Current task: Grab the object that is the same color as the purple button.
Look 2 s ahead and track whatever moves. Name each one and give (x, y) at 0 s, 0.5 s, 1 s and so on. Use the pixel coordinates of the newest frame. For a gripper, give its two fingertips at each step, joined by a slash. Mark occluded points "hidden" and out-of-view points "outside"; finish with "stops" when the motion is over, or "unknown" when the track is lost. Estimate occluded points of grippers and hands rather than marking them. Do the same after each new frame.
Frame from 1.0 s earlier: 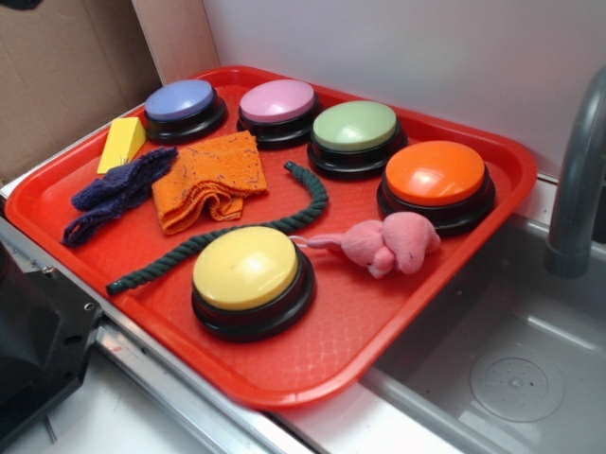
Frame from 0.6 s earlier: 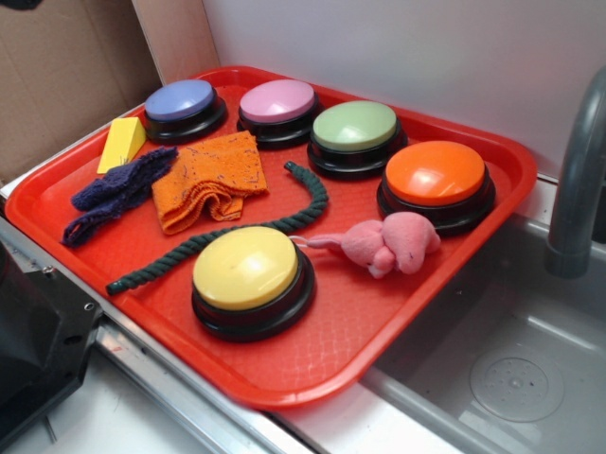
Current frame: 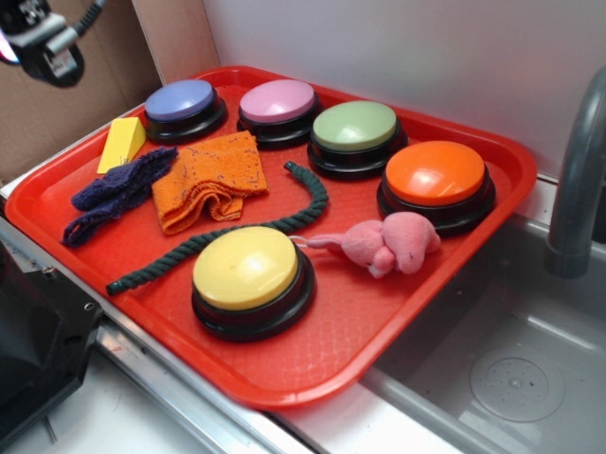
robot's right gripper: (27, 67)/(68, 83) (77, 151)/(112, 164) (92, 192)/(129, 208) (103, 201)/(141, 217) (107, 204)/(134, 215)

